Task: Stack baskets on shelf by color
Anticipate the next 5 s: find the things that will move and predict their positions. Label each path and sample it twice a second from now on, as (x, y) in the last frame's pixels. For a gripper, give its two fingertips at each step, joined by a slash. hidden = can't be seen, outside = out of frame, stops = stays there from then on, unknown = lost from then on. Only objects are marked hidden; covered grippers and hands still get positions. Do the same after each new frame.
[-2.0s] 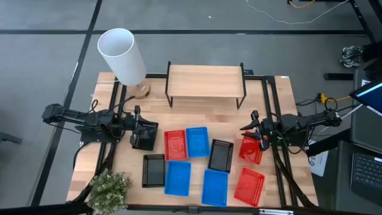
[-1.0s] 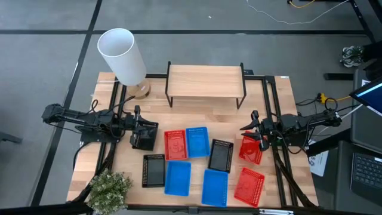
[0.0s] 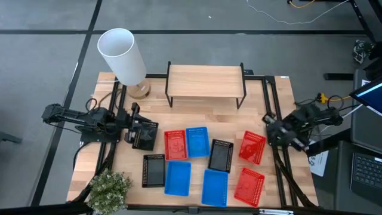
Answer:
red plastic basket: (252, 148) (252, 148) (252, 148) (252, 147) (253, 145) (246, 120) (233, 74) (229, 66) (229, 71) (230, 78) (230, 78)
robot's left gripper: (150, 120)/(150, 123) (149, 111)/(149, 114) (153, 104)/(154, 107) stops
robot's right gripper: (278, 141)/(273, 137) (255, 142)/(254, 138) (245, 160)/(246, 157) (244, 161)/(245, 157) (246, 160)/(246, 158) (238, 133)/(238, 133) (225, 85)/(225, 85) (226, 81)/(226, 81) (224, 83)/(224, 83) (227, 92)/(227, 92) (226, 93)/(227, 91)

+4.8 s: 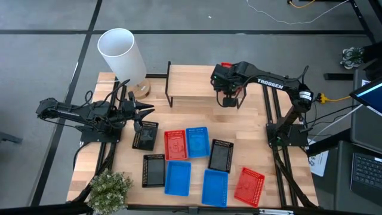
red plastic basket: (249, 187) (249, 187) (249, 187) (249, 187) (249, 187) (249, 187) (249, 187) (249, 187) (251, 181) (254, 165) (243, 151)
robot's right gripper: (227, 92)/(227, 92) (225, 92)/(226, 88) (226, 103)/(227, 100) (240, 146)/(242, 142) (235, 193)/(236, 189) (235, 198)/(236, 194) (237, 203)/(238, 198) (239, 203)/(240, 200) (245, 196)/(246, 193) (248, 178)/(248, 176) (239, 165)/(239, 165)

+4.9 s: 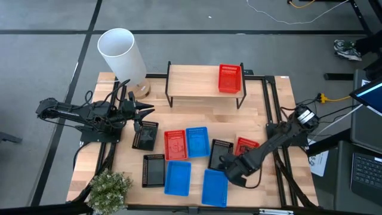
red plastic basket: (245, 156) (235, 131) (206, 92) (226, 70) (230, 73) (230, 75) stops
black plastic basket: (221, 156) (221, 156) (221, 156) (221, 156) (221, 156) (221, 156) (221, 156) (222, 153) (224, 150) (226, 144) (227, 140)
robot's left gripper: (154, 106)/(155, 109) (155, 108)/(155, 111) (155, 108)/(155, 111) (155, 108)/(155, 111) (155, 108)/(155, 111) (155, 108)/(155, 111) (155, 108)/(155, 111) (156, 112)/(156, 115) (160, 117)/(161, 120) stops
robot's right gripper: (240, 167)/(240, 167) (227, 145)/(227, 145) (194, 107)/(194, 107) (222, 85)/(222, 85) (228, 86)/(228, 86) (228, 87)/(228, 85) (224, 96)/(225, 92) (222, 135)/(221, 131) (223, 152)/(223, 148) (229, 133)/(230, 129) (224, 155)/(224, 150)

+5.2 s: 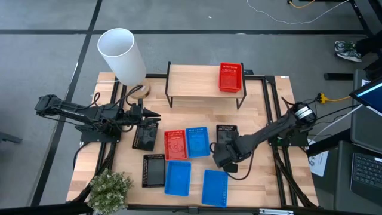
black plastic basket: (227, 140) (227, 139) (219, 129) (206, 97) (203, 77) stops
black plastic basket: (145, 136) (145, 136) (145, 136) (145, 136) (145, 136) (145, 136) (145, 136) (145, 136) (145, 136) (145, 136) (155, 117)
robot's left gripper: (161, 116)/(161, 119) (161, 116)/(161, 119) (161, 116)/(161, 119) (161, 116)/(161, 119) (161, 116)/(161, 119) (161, 116)/(161, 119) (161, 116)/(161, 119) (151, 135)/(150, 138) (141, 149)/(141, 152) (144, 147)/(144, 150) (152, 141)/(152, 141)
robot's right gripper: (227, 154)/(228, 150) (230, 154)/(231, 150) (222, 142)/(222, 142) (202, 110)/(202, 110) (205, 90)/(205, 90) (206, 91)/(206, 90) (206, 91)/(207, 88) (215, 115)/(216, 112) (222, 130)/(222, 127) (223, 135)/(223, 132) (227, 143)/(227, 140)

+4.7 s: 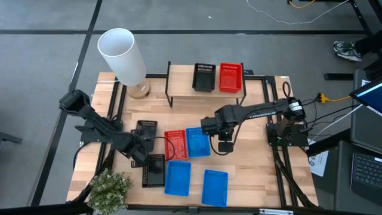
black plastic basket: (144, 136) (162, 105) (178, 91) (195, 78) (202, 74) (203, 77) (203, 77) (204, 78) stops
robot's left gripper: (143, 149)/(143, 150) (166, 120)/(166, 120) (197, 87)/(197, 87) (202, 85)/(202, 85) (202, 84)/(202, 84) (202, 83)/(202, 86) (185, 77)/(186, 79) (191, 77)/(191, 79) (192, 74)/(192, 77) (191, 70)/(191, 73) (195, 67)/(195, 69)
robot's right gripper: (224, 138)/(224, 135) (233, 148)/(233, 144) (241, 167)/(243, 163) (247, 174)/(249, 170) stops

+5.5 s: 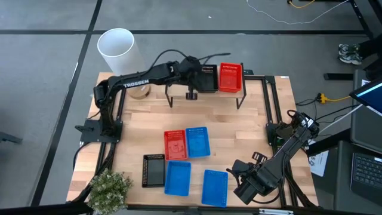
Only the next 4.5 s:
robot's left gripper: (203, 80)/(203, 82) (199, 81)/(199, 84) (199, 79)/(199, 82) (203, 79)/(202, 81) (200, 80)/(200, 83) (201, 81)/(201, 84) (199, 82)/(199, 85) (201, 82)/(201, 85) (188, 80)/(188, 83) (193, 83)/(193, 86)

